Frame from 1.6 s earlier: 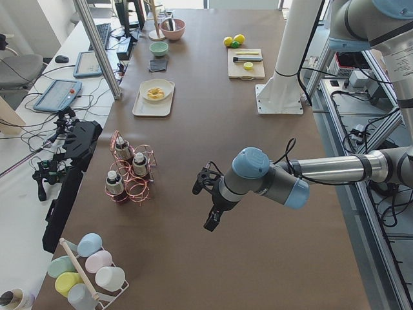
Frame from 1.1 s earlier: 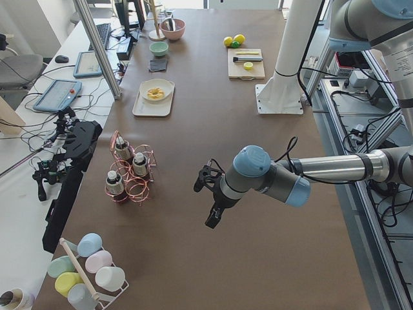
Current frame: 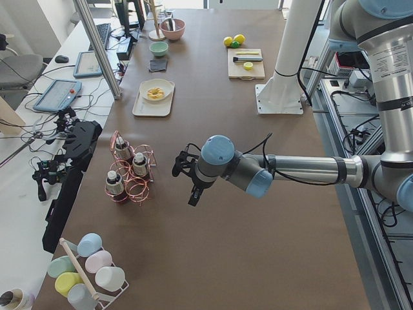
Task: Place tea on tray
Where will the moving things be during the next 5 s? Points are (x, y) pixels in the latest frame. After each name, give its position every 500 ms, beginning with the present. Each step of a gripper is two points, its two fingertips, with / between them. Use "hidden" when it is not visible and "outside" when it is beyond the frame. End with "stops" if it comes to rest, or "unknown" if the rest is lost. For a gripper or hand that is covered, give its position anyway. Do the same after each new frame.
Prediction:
tea bottle with white cap: (141, 168) (141, 168) (141, 168) (141, 168) (141, 168) (141, 168) (141, 168) (141, 168) (141, 166) (137, 158) (126, 131)
tea bottle with white cap: (124, 152) (124, 152) (124, 152) (124, 152) (124, 152) (124, 152) (124, 152) (124, 152) (124, 152) (122, 152) (116, 153)
tea bottle with white cap: (116, 187) (116, 187) (116, 187) (116, 187) (116, 187) (116, 187) (116, 187) (116, 187) (116, 187) (118, 186) (126, 183)
robot's left gripper: (193, 203)/(202, 183) (170, 179)/(177, 161) (163, 166)/(169, 148) (145, 160)/(152, 144) (142, 164)/(149, 148) (140, 164)/(146, 150) (139, 163)/(145, 150) (138, 165)/(144, 153) (138, 163)/(142, 155) (134, 157)/(137, 151) (118, 126)/(121, 120)

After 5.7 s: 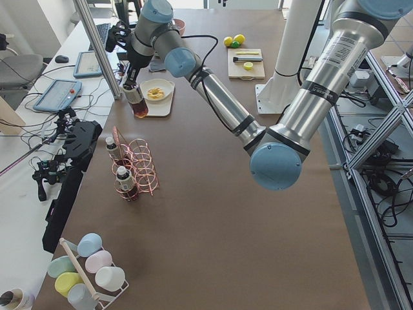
tea bottle with white cap: (136, 99) (151, 94) (174, 88) (197, 85) (203, 87) (209, 89) (213, 90) stops
robot's left gripper: (126, 89)/(128, 82) (141, 81)/(142, 75) (172, 76)/(172, 71) (202, 77)/(201, 73) (210, 80)/(209, 76) (210, 81)/(210, 77) (212, 80)/(210, 70) (205, 78)/(205, 68) (181, 95)/(187, 85) (170, 128)/(179, 116) (169, 147)/(180, 133)
robot's right gripper: (220, 7)/(215, 4) (219, 7)/(215, 4) (219, 7)/(214, 4) (219, 7)/(214, 4) (219, 8)/(214, 4) (219, 8)/(215, 4) (214, 6)/(210, 3) (199, 12)/(196, 9) (200, 40)/(199, 36) (216, 61)/(216, 55) (220, 75)/(219, 67)

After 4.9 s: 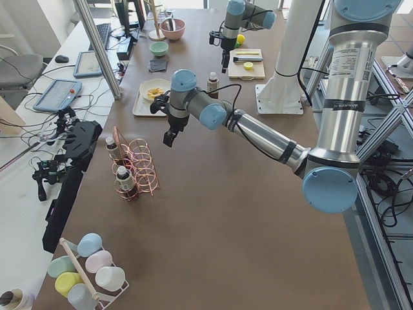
tea bottle with white cap: (213, 90) (213, 90) (213, 90) (211, 89) (199, 89) (178, 90) (161, 92) (153, 94) (146, 95) stops
robot's left gripper: (169, 146)/(180, 132) (170, 148)/(181, 134) (170, 148)/(181, 133) (170, 147)/(181, 133) (170, 147)/(181, 133) (170, 148)/(181, 134) (170, 150)/(180, 136) (169, 150)/(179, 135) (169, 149)/(179, 134) (170, 148)/(178, 132) (171, 155)/(178, 138)
robot's right gripper: (221, 73)/(221, 65) (213, 78)/(212, 69) (211, 81)/(210, 73) (210, 80)/(210, 76) (200, 72)/(200, 69) (168, 76)/(169, 72) (147, 83)/(148, 79) (142, 84)/(143, 80) (141, 84)/(143, 78) (143, 78)/(146, 69) (156, 54)/(156, 47)

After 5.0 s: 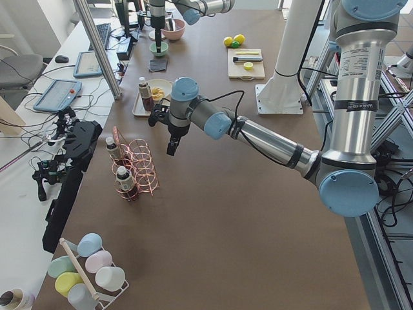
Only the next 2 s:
robot's left gripper: (171, 156)/(178, 139) (167, 175)/(177, 157) (172, 193)/(184, 173) (188, 204)/(198, 182) (194, 203)/(203, 182)
robot's right gripper: (157, 53)/(156, 46) (165, 25)/(162, 19) (186, 3)/outside outside outside

